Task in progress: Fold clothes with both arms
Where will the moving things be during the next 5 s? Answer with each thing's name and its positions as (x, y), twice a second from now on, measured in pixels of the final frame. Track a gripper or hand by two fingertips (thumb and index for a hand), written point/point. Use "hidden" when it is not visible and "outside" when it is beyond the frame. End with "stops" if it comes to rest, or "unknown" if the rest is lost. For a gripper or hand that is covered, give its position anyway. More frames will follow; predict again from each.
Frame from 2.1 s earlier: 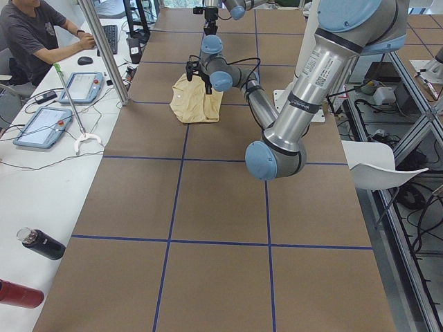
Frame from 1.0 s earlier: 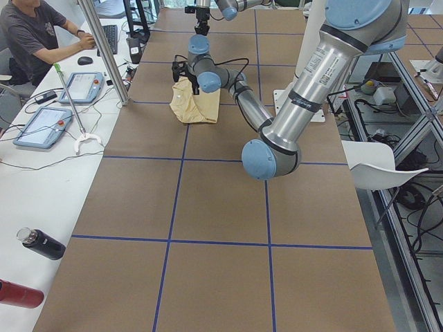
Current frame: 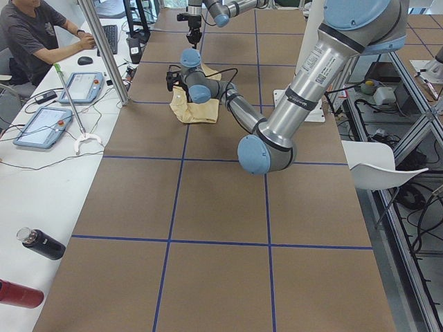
robot's left gripper: (189, 100)/(189, 99) (184, 100)/(184, 100) (178, 102)/(178, 102) (176, 105)/(176, 105) (175, 109)/(175, 109) (175, 113)/(175, 113) (175, 112)/(175, 112) (175, 109)/(175, 109) (175, 107)/(175, 107) (174, 111)/(174, 100) (176, 108)/(175, 93)
robot's right gripper: (194, 51)/(194, 51) (189, 56)/(189, 56) (185, 60)/(185, 60) (182, 65)/(182, 65) (183, 67)/(183, 67) (184, 67)/(184, 67) (184, 67)/(184, 67) (183, 67)/(183, 67) (183, 67)/(183, 67) (178, 67)/(185, 64) (181, 64)/(189, 61)

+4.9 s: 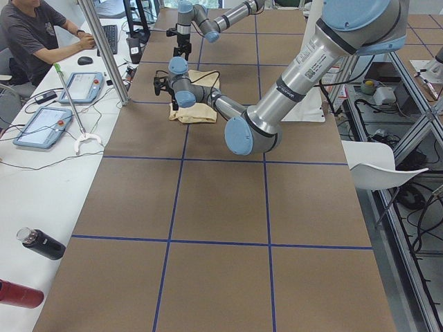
robot's left gripper: (175, 109)/(174, 95) (178, 107)/(177, 92) (179, 107)/(178, 92) (179, 107)/(178, 92) (179, 107)/(178, 92) (179, 108)/(178, 93) (179, 108)/(178, 93) (179, 107)/(178, 92) (179, 107)/(178, 92) (182, 114)/(182, 99) (197, 119)/(196, 103)
robot's right gripper: (178, 65)/(187, 61) (195, 66)/(201, 63) (210, 76)/(215, 71) (212, 78)/(217, 73) (214, 77)/(215, 76) (219, 77)/(219, 77) (231, 80)/(231, 80) (234, 81)/(234, 81) (232, 82)/(234, 80) (224, 75)/(229, 72) (215, 67)/(221, 65)

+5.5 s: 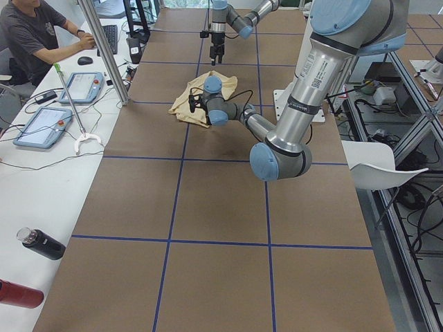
yellow garment: (203, 98) (203, 98) (203, 98) (202, 98) (201, 98) (200, 98) (194, 101) (189, 103) (183, 106) stops
robot's left gripper: (208, 123)/(206, 109) (209, 126)/(207, 112) (209, 129)/(207, 116) (208, 127)/(207, 118) (206, 123)/(206, 122) (197, 122)/(197, 122) (176, 119)/(175, 118) (158, 113)/(158, 113) (147, 111)/(146, 108) (145, 114)/(144, 99) (163, 116)/(163, 100)
robot's right gripper: (214, 66)/(220, 64) (213, 66)/(219, 64) (213, 66)/(219, 64) (212, 65)/(218, 63) (212, 65)/(218, 63) (211, 64)/(217, 62) (211, 64)/(217, 62) (211, 64)/(217, 62) (210, 65)/(217, 63) (209, 70)/(214, 66) (206, 79)/(207, 72)

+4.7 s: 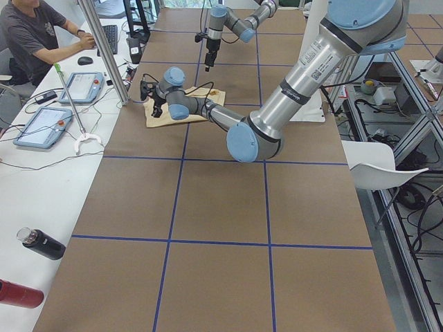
hand on the left: (88, 37)/(93, 39) (88, 37)/(93, 39) (88, 37)/(93, 39) (88, 37)/(93, 39) (88, 37)/(93, 39) (71, 20)/(75, 20) (54, 1)/(57, 0) outside outside outside outside
robot's left gripper: (153, 115)/(153, 99) (167, 116)/(168, 99) (170, 114)/(170, 98) (170, 114)/(171, 97) (171, 113)/(171, 97) (173, 111)/(173, 94) stops
robot's right gripper: (207, 72)/(211, 68) (208, 85)/(207, 77) (213, 94)/(210, 85) (212, 94)/(210, 86) (211, 93)/(209, 84) (206, 86)/(205, 76) (199, 81)/(198, 71) (193, 91)/(191, 81) (195, 95)/(194, 88) (198, 96)/(197, 91) (199, 95)/(198, 93)

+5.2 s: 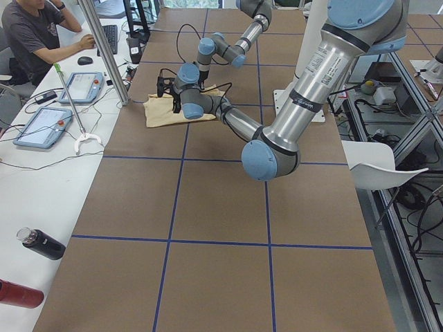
robot's left gripper: (174, 110)/(174, 93) (174, 110)/(174, 93) (174, 110)/(174, 93) (174, 110)/(174, 93) (174, 108)/(175, 91) (173, 102)/(175, 85) (174, 98)/(176, 81) (174, 97)/(176, 80) (174, 97)/(176, 80) (174, 97)/(176, 80) (180, 95)/(181, 77)
robot's right gripper: (198, 94)/(198, 93) (197, 89)/(196, 89) (200, 84)/(199, 83) (199, 85)/(198, 78) (188, 87)/(187, 77) (179, 96)/(178, 85) (178, 97)/(177, 86) (176, 93)/(174, 82) (174, 89)/(173, 79) (171, 83)/(170, 73) (171, 80)/(170, 71)

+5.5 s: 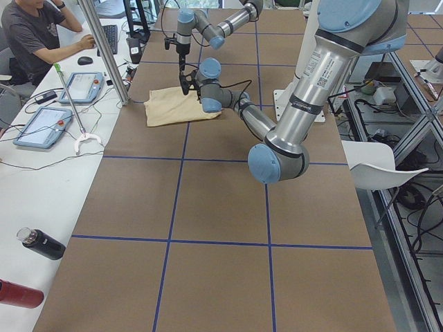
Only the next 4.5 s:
hand on the left: outside outside outside (51, 2)/(50, 0) (51, 2)/(50, 0) (56, 7)/(55, 6) (71, 24)/(74, 25) (84, 38)/(89, 40) stops
hand on the right: (91, 35)/(95, 40) (91, 35)/(95, 40) (91, 35)/(95, 40) (91, 35)/(95, 40) (91, 35)/(95, 40) (90, 35)/(94, 39) (85, 32)/(91, 35) stops
robot's left gripper: (198, 100)/(194, 83) (219, 113)/(211, 99) (230, 117)/(221, 105) (230, 117)/(221, 105) (225, 116)/(216, 104) (223, 117)/(214, 105) (222, 117)/(214, 107) (220, 115)/(215, 109) (219, 112)/(218, 110) (218, 110)/(218, 110)
robot's right gripper: (181, 76)/(181, 68) (188, 71)/(189, 65) stops

